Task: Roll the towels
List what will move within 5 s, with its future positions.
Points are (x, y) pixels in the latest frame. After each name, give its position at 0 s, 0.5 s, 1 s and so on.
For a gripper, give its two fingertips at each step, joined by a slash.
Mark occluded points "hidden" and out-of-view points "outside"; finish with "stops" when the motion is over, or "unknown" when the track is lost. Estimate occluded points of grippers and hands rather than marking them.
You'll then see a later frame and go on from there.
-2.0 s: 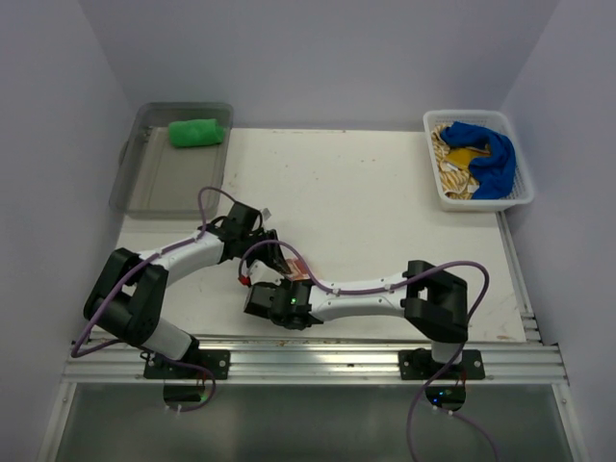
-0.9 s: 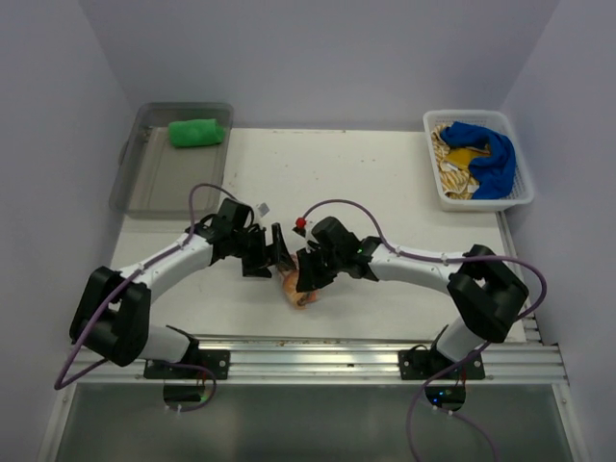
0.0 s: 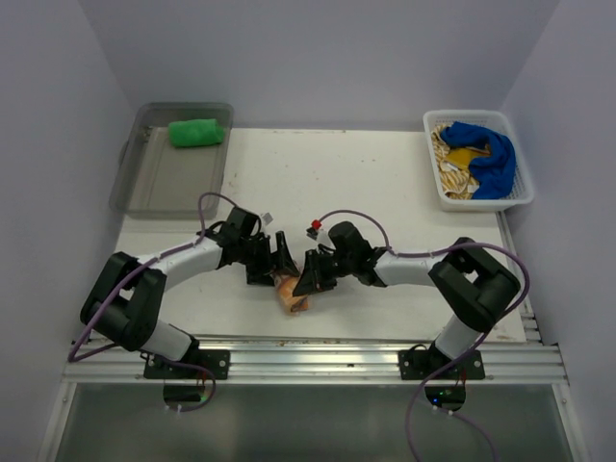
orange patterned towel: (293, 290) (293, 289) (293, 288) (291, 286) (291, 283) (293, 281) (294, 280) stops
robot's left gripper: (275, 283)/(298, 274) (277, 284)/(296, 276) (287, 283)/(295, 280) (285, 280)/(291, 277) (284, 280)/(290, 277) (283, 279)/(290, 276) (275, 281)/(295, 270) (274, 273)/(297, 262) (281, 281)/(302, 271) (290, 282)/(308, 275) (295, 278)/(302, 275)
robot's right gripper: (294, 294)/(296, 294) (295, 296)/(297, 296) (295, 297)/(297, 297) (297, 283)/(314, 276) (283, 306)/(299, 290) (286, 304)/(299, 289) (295, 298)/(296, 298) (297, 294)/(298, 294) (294, 295)/(295, 294) (294, 295)/(295, 295) (288, 297)/(302, 293)

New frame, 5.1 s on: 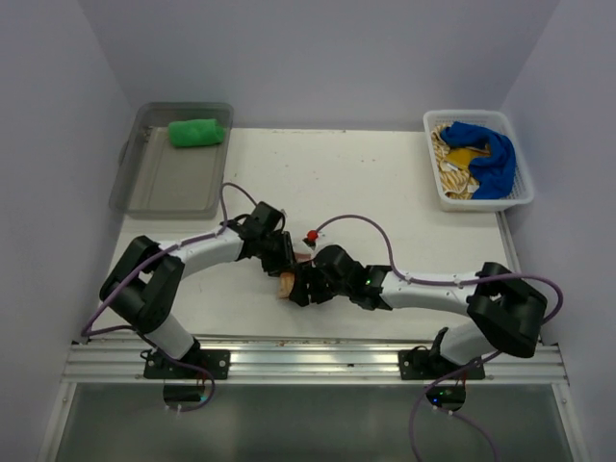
orange patterned towel: (294, 275) (291, 266) (248, 212) (202, 156) (197, 148) (198, 150) (192, 147) (192, 148) (194, 151) stops
robot's left gripper: (293, 276)/(300, 273) (288, 270)/(296, 268) (263, 215)/(269, 212) (201, 162)/(206, 156) (198, 151)/(198, 144) (202, 154)/(201, 147) (195, 150)/(193, 143) (195, 151)/(193, 142) (199, 162)/(195, 139) (198, 172)/(197, 146) (186, 166)/(191, 139)
robot's right gripper: (290, 297)/(307, 291) (329, 270)/(350, 266) (336, 277)/(358, 273) (331, 277)/(353, 274) (324, 279)/(346, 276) (320, 280)/(342, 277) (318, 278)/(339, 275) (316, 279)/(338, 276) (316, 279)/(338, 276) (316, 276)/(338, 273) (318, 272)/(340, 269)

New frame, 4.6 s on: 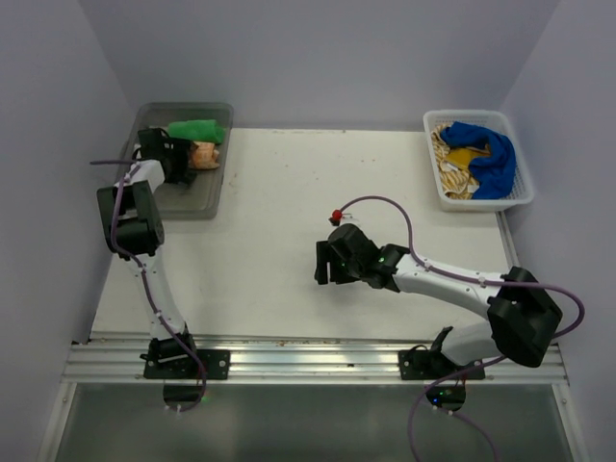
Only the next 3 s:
robot's left gripper: (195, 173)/(196, 147) (184, 165)/(189, 146) (187, 162)/(187, 162) (191, 163)/(191, 163) (176, 177)/(189, 156) (148, 170)/(172, 149) (163, 196)/(193, 183)
robot's right gripper: (316, 276)/(338, 273) (319, 272)/(341, 269) (317, 276)/(338, 272) (313, 273)/(335, 269) (313, 259)/(345, 255) (360, 232)/(398, 234) (390, 234)/(430, 240)

